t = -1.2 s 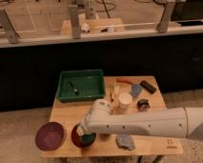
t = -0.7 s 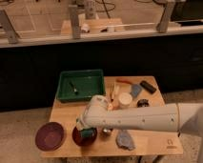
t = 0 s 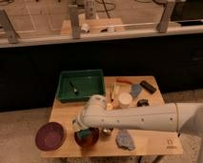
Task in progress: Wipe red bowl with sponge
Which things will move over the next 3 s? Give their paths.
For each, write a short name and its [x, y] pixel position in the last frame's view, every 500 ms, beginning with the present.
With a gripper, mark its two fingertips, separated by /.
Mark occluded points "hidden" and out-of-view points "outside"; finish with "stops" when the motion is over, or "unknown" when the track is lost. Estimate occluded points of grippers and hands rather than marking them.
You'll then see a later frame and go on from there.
green sponge: [83, 132] [86, 133] [89, 134] [89, 133] [84, 134] [83, 136] [88, 135]
robot's right gripper: [80, 125]/[78, 126] [82, 129]/[81, 129] [86, 128]/[85, 129] [86, 125]/[85, 126] [80, 125]/[79, 126] [78, 128]/[77, 129] [85, 128]/[84, 129]

